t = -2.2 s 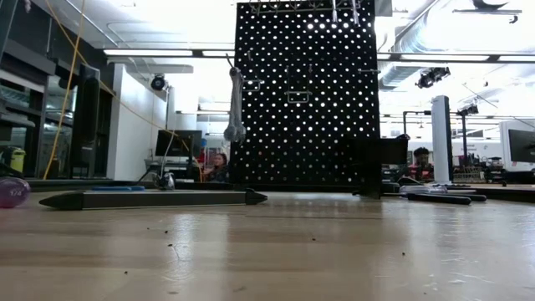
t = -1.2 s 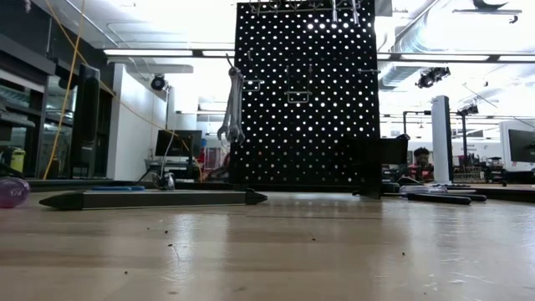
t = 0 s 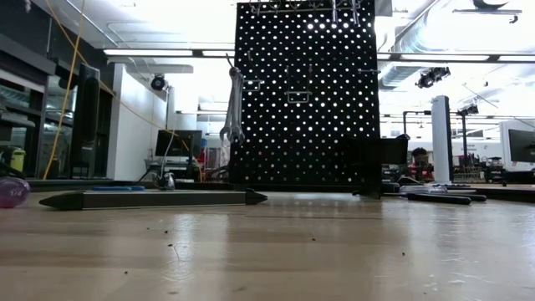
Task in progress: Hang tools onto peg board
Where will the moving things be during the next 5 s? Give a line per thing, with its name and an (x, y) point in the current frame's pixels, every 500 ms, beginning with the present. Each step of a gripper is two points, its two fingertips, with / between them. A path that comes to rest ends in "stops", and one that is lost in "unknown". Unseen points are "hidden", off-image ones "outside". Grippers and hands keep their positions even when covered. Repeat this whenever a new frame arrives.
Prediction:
robot's left gripper: outside outside outside outside outside outside outside/(268, 2) outside/(274, 2) stops

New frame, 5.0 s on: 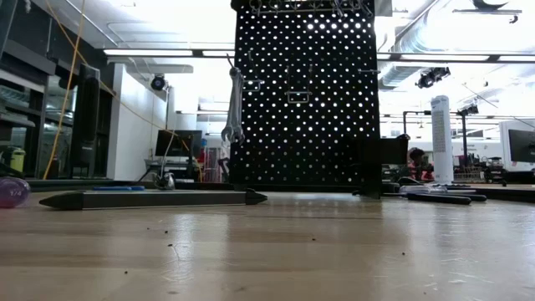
robot's left gripper: outside/(275, 3) outside outside outside outside outside outside outside outside outside outside
robot's right gripper: outside outside outside outside outside outside outside outside (348, 1)/(350, 1) outside outside

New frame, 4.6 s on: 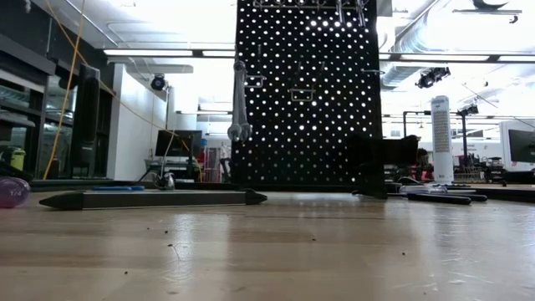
black pegboard: (308, 96) (298, 95) (281, 95) (278, 95) (276, 95) (274, 95) stops
set of silver wrenches: (240, 102) (226, 98) (213, 94) (206, 94) (199, 94) (193, 93) (192, 92) (189, 92) (192, 92) stops

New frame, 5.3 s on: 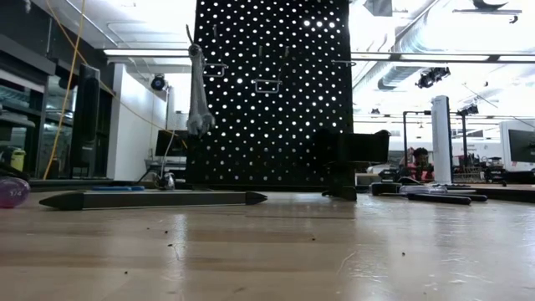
black pegboard: (271, 94) (273, 94) (272, 94) (271, 94) (270, 94) (272, 94) (274, 94) (277, 94) (278, 94) (252, 94) (243, 94)
set of silver wrenches: (198, 92) (200, 95) (198, 95) (194, 95) (190, 95) (191, 95) (194, 94) (196, 93) (198, 94) (155, 71) (152, 66)

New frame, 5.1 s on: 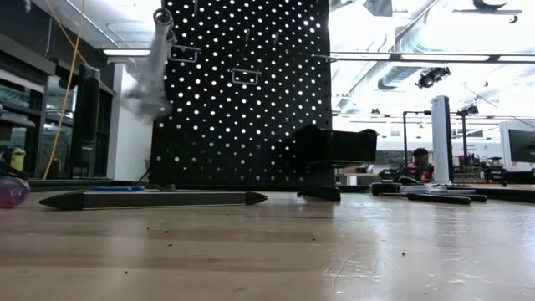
set of silver wrenches: (155, 67) (178, 67) (158, 67) (147, 66) (151, 67) (150, 67) (148, 67) (155, 67) (168, 68) (159, 68) (154, 68)

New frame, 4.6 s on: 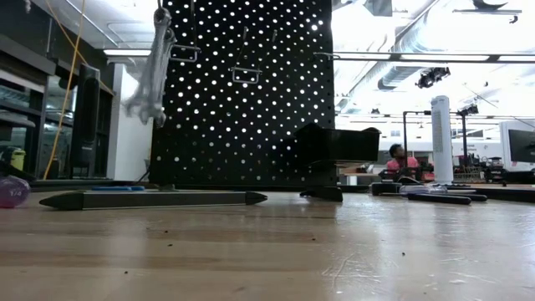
set of silver wrenches: (155, 68) (153, 68) (161, 68) (169, 69) (167, 69) (166, 69) (156, 69) stops
robot's left gripper: outside outside outside outside outside outside outside outside (44, 64)/outside (31, 142)/outside (44, 176)/outside

